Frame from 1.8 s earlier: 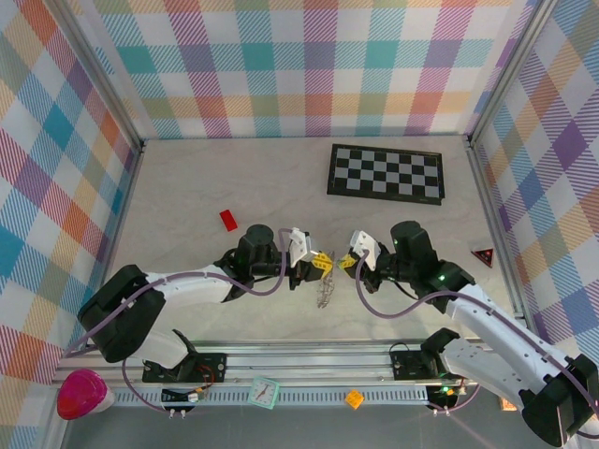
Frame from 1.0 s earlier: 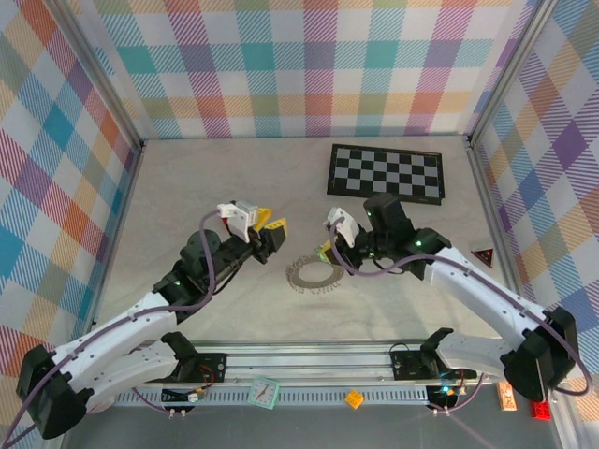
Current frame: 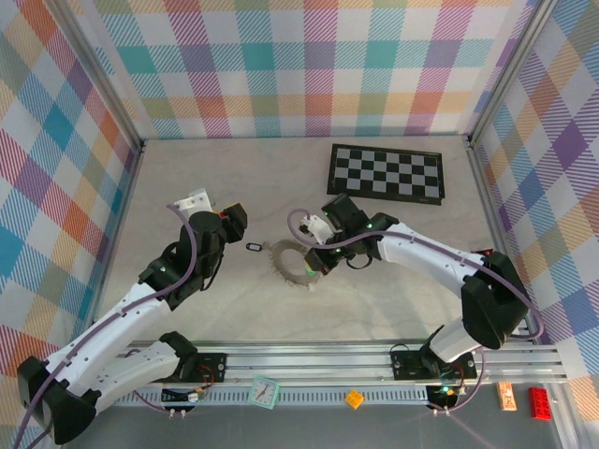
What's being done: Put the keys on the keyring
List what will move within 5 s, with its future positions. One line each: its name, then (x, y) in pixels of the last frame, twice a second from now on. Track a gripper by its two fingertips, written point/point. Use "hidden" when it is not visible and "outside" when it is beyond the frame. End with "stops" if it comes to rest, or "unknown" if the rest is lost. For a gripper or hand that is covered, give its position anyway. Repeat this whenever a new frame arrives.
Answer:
large metal keyring with small rings: (295, 264) (312, 280) (318, 287) stops
key with green tag: (311, 271) hidden hidden hidden hidden hidden hidden hidden hidden hidden (355, 283)
robot's left gripper: (217, 212)/(236, 206) (218, 212)/(237, 206) (221, 212)/(241, 207) (231, 208)/(252, 203) (247, 243)/(265, 240) (252, 247)/(269, 244) stops
robot's right gripper: (307, 264)/(307, 264) (339, 271)/(339, 271) (350, 275)/(356, 261) (324, 258)/(342, 252) (325, 292)/(340, 294) (328, 308)/(338, 309) (324, 310)/(332, 310) (324, 306)/(331, 306) (324, 309)/(327, 309) stops

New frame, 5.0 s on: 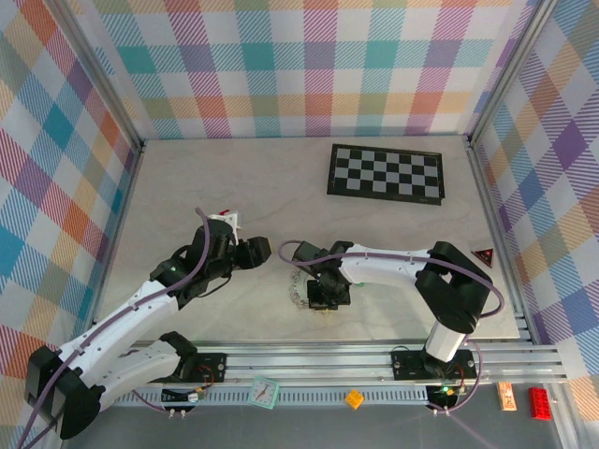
large metal keyring with small rings: (315, 287) (316, 282) (317, 277) (322, 268) (316, 286) (330, 279) (346, 278) (345, 274) (344, 270) (342, 269) (335, 279)
key with green tag: (355, 283) hidden hidden hidden (304, 277) (310, 270) hidden hidden hidden hidden (359, 301)
robot's left gripper: (250, 247)/(267, 244) (246, 243)/(264, 242) (256, 213)/(271, 219) (291, 226)/(297, 234) (300, 256)/(301, 268) (305, 259)/(307, 271) (307, 254)/(313, 267) (325, 267)/(334, 283) (338, 277)/(351, 295) (318, 256)/(333, 270) (307, 253)/(322, 270)
robot's right gripper: (322, 309)/(323, 309) (325, 299)/(325, 299) (324, 264)/(324, 264) (320, 256)/(320, 256) (317, 267)/(317, 267) (332, 260)/(332, 260) (346, 261)/(346, 261) (353, 269)/(353, 269) (353, 266)/(353, 266) (353, 269)/(353, 269) (338, 276)/(338, 276)

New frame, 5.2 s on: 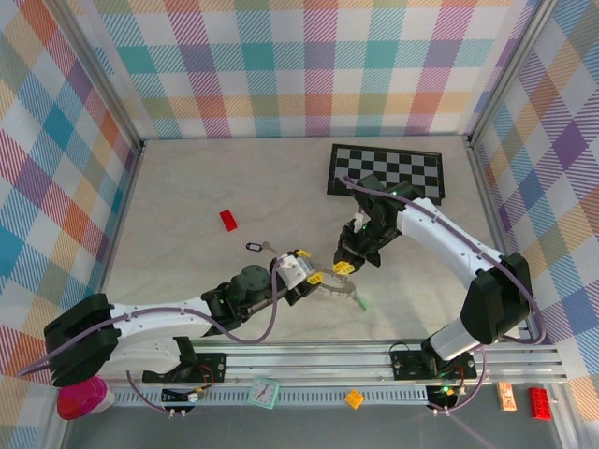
large metal keyring with small rings: (332, 283) (326, 284) (327, 280) (330, 276) (329, 272) (317, 265) (303, 258) (306, 261) (305, 267) stops
key with green tag: (359, 301) (335, 287) (340, 284) (342, 283) (341, 283) (329, 281) (314, 279) hidden hidden hidden hidden
robot's left gripper: (310, 256)/(320, 271) (318, 264)/(325, 278) (319, 264)/(325, 275) (328, 262)/(332, 270) (327, 260)/(327, 260) (316, 241)/(316, 241) (304, 244)/(304, 244) (305, 249)/(305, 249) stops
robot's right gripper: (336, 270)/(336, 270) (333, 266)/(333, 266) (333, 265)/(333, 265) (332, 261)/(332, 262) (331, 258)/(331, 258) (339, 228)/(346, 232) (322, 263)/(325, 260) (307, 272)/(309, 268) (307, 270)/(310, 264) (306, 260)/(309, 254) (307, 259)/(311, 252)

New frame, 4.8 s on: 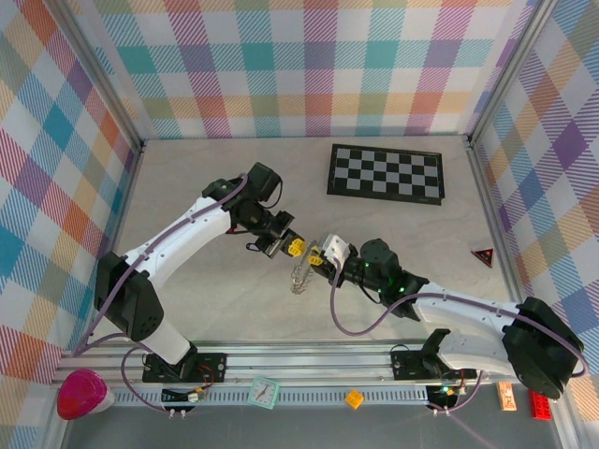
large metal keyring with small rings: (304, 268) (303, 269) (305, 271) (310, 278) (312, 279) (308, 279) (310, 274) (314, 268) (315, 270) stops
key with green tag: hidden hidden (308, 256) (302, 263) (299, 270) (301, 268) (311, 263) (324, 256) (323, 253) stops
robot's left gripper: (302, 251)/(302, 251) (302, 251)/(302, 251) (295, 253)/(306, 238) (276, 216)/(291, 220) (295, 248)/(298, 262) (303, 261)/(303, 266) (306, 263)/(306, 263) (313, 253)/(313, 253) (315, 251)/(315, 251) stops
robot's right gripper: (308, 257)/(312, 251) (304, 260)/(307, 254) (305, 255)/(305, 255) (313, 266)/(313, 266) (311, 267)/(311, 267) (309, 266)/(309, 266) (312, 264)/(316, 254) (322, 263)/(324, 256) stops

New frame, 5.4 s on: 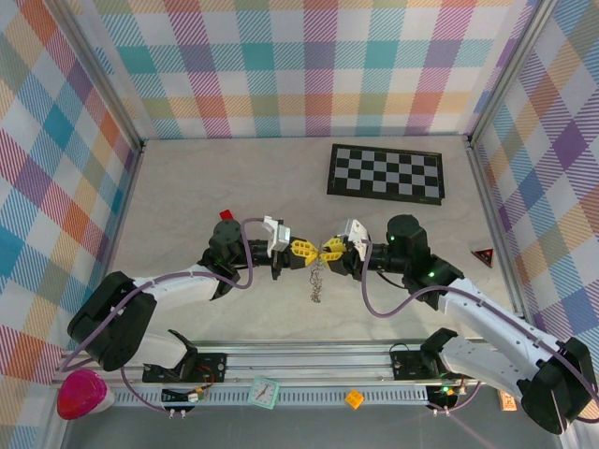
key with green tag: (325, 251) (323, 253) (322, 259) (324, 259) (323, 258) (321, 260) (319, 262) (316, 261) (321, 265) (319, 264) (317, 267)
robot's left gripper: (318, 254)/(318, 254) (318, 253)/(318, 253) (316, 254)/(316, 259) (315, 266)/(315, 266) (315, 266)/(315, 266) (316, 263)/(316, 263) (315, 260)/(315, 266) (315, 268)/(315, 268) stops
robot's right gripper: (321, 257)/(323, 249) (319, 253)/(319, 253) (320, 260)/(320, 260) (318, 265)/(319, 262) (321, 270)/(323, 260) (318, 261)/(318, 260) (320, 262)/(320, 262) (316, 266)/(316, 266) (322, 274)/(323, 264) (316, 268)/(317, 262) (317, 269)/(318, 263)

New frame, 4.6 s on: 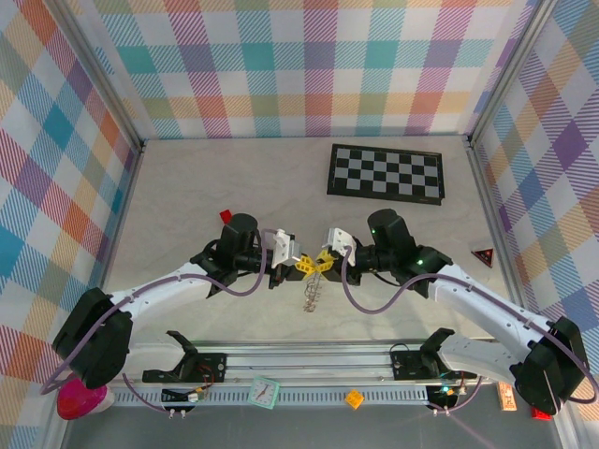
key with green tag: (318, 264) (316, 268) (314, 272) (313, 276) (316, 275) (318, 271) (319, 268) (319, 270) (322, 271) stops
robot's left gripper: (316, 270)/(316, 270) (316, 270)/(316, 270) (316, 269)/(316, 269) (316, 270)/(316, 270) (317, 269)/(317, 269) (317, 269)/(317, 269) (317, 264)/(317, 272) (284, 234)/(296, 251) (246, 249)/(264, 246) (252, 245)/(268, 249) (259, 246)/(269, 254)
robot's right gripper: (316, 269)/(317, 262) (317, 269)/(318, 263) (317, 270)/(318, 265) (317, 270)/(318, 264) (319, 270)/(321, 264) (319, 270)/(320, 265) (320, 269)/(320, 269) (329, 271)/(329, 271) (329, 276)/(329, 276) stops

